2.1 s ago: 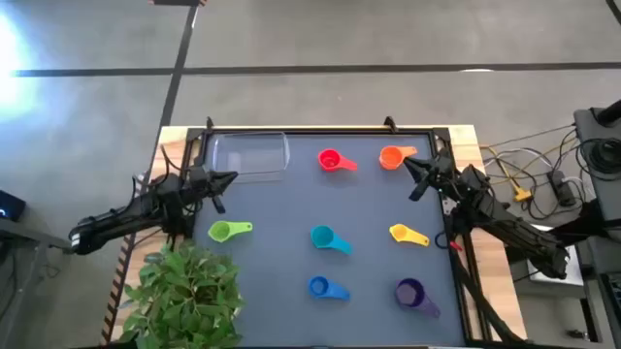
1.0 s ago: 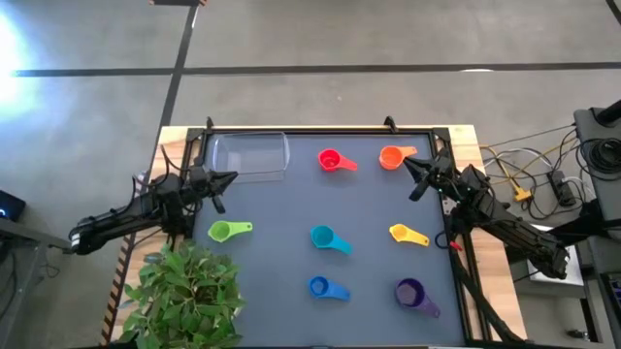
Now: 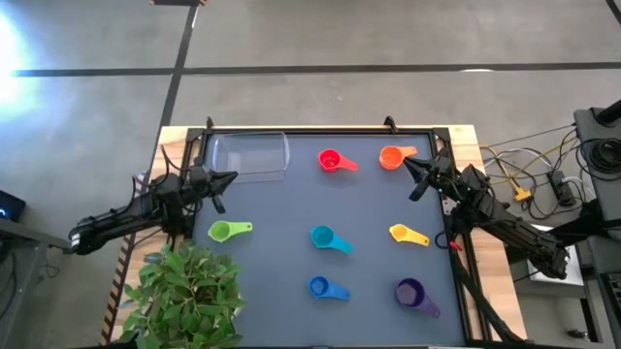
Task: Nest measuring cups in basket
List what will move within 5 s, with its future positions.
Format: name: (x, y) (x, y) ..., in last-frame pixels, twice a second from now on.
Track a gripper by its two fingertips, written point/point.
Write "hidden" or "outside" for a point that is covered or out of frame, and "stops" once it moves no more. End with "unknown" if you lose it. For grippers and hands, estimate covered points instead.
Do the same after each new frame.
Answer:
robot's right gripper: (401, 161)/(402, 160) (401, 161)/(402, 160) (401, 161)/(402, 160) (401, 161)/(402, 160) (401, 161)/(402, 160) (401, 161)/(402, 160) (402, 158)/(403, 157) (413, 140)/(414, 139) (387, 148)/(393, 143) (382, 159)/(388, 151) (397, 141)/(402, 133)

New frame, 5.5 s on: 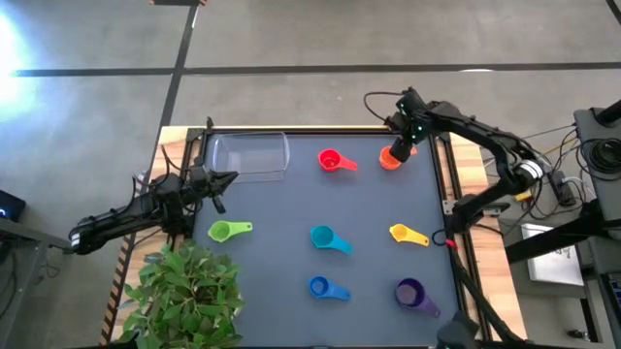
orange measuring cup: (395, 156) (395, 156) (395, 157) (396, 158) (403, 161) (407, 196) (412, 232) (416, 268) (413, 285) (417, 296) (417, 294)
robot's right gripper: (399, 144)/(404, 137) (395, 148)/(400, 141) (390, 149)/(395, 142) (395, 146)/(396, 145) (407, 152)/(407, 152) (409, 177)/(409, 177) (415, 219)/(415, 219) (423, 260)/(423, 260) (420, 279)/(420, 279) (425, 289)/(426, 289) (425, 288)/(425, 288)

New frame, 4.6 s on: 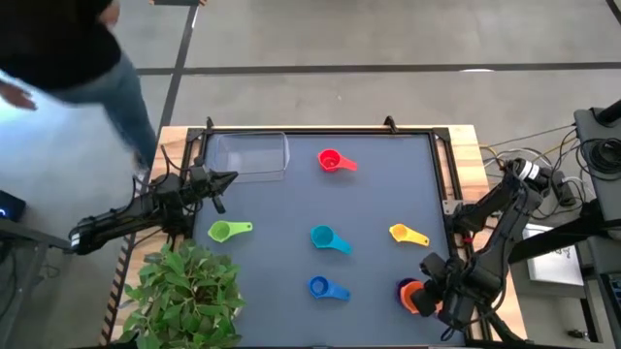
orange measuring cup: (418, 298) (417, 293) (415, 291) (414, 291) (414, 289) (414, 287) (413, 285) (412, 284) (412, 284) (407, 284) (382, 260)
purple measuring cup: (415, 297) (415, 297) (415, 295) (414, 294) (414, 292) (414, 290) (414, 288) (412, 286) (412, 286) (407, 285) (381, 261)
robot's right gripper: (426, 290)/(426, 290) (425, 287)/(426, 286) (426, 286)/(430, 282) (423, 300)/(428, 293) (431, 311)/(439, 297) (425, 307)/(438, 286) (422, 311)/(434, 289) (418, 308)/(432, 288) (422, 304)/(429, 293) (419, 302)/(424, 294) (393, 275)/(398, 268)

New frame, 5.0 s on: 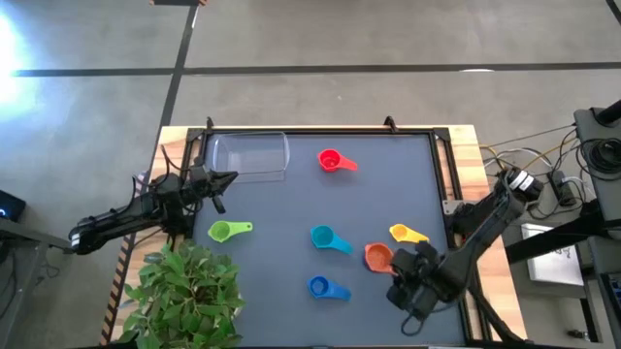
orange measuring cup: (382, 260) (369, 226) (376, 198) (381, 185) (377, 185) (371, 191) (371, 194) (371, 195) (371, 194) (371, 194) (371, 199)
purple measuring cup: (381, 261) (367, 228) (374, 201) (379, 188) (376, 191) (371, 199) stops
robot's right gripper: (393, 275)/(398, 268) (379, 241)/(384, 233) (387, 211)/(392, 204) (387, 199)/(393, 194) (384, 200)/(390, 194) (376, 204)/(383, 197) (370, 200)/(379, 190) (357, 176)/(365, 166) (349, 171)/(356, 161) (346, 168)/(352, 158) (344, 166)/(350, 156)

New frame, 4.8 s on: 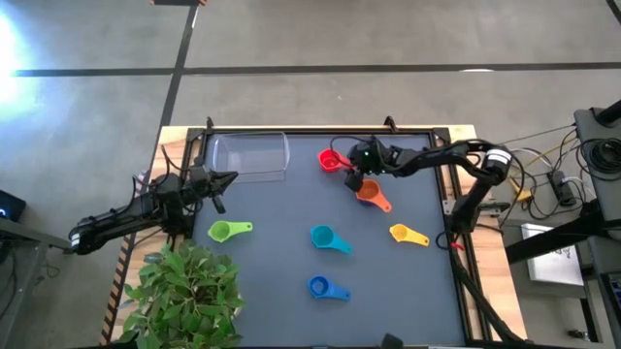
orange measuring cup: (372, 194) (370, 207) stops
red measuring cup: (335, 161) (333, 158) (332, 159) (342, 163) (355, 174) (362, 188) (370, 196) (373, 200) (370, 200) (360, 188) (347, 170)
robot's right gripper: (345, 167)/(351, 157) (345, 160)/(348, 155) (348, 155)/(348, 155) (362, 159)/(362, 159) (374, 171)/(374, 171) (382, 182)/(382, 182) (389, 191)/(389, 191) (391, 196)/(391, 196) (390, 196)/(390, 196) (371, 183)/(371, 183) (356, 156)/(356, 156)

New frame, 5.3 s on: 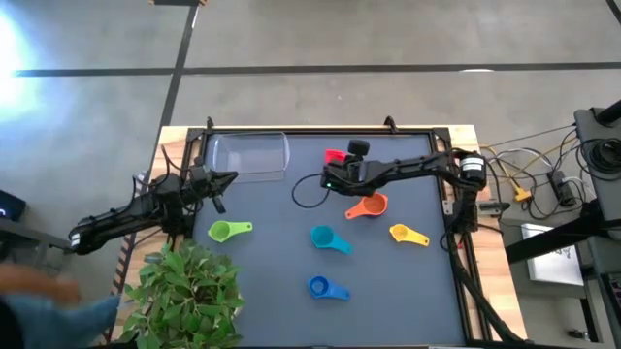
red measuring cup: (340, 159) (338, 162) (336, 165) (335, 168) (334, 169) (333, 170) (335, 172) (344, 169) (352, 168) (352, 167) (357, 165)
robot's right gripper: (350, 157)/(350, 157) (345, 167)/(346, 163) (344, 170)/(346, 161) (349, 159)/(355, 152) (340, 170)/(345, 163) (340, 170)/(345, 164) (344, 164)/(344, 164) (357, 155)/(357, 155) (358, 158)/(362, 152) (358, 166)/(362, 159) (367, 159)/(367, 159)

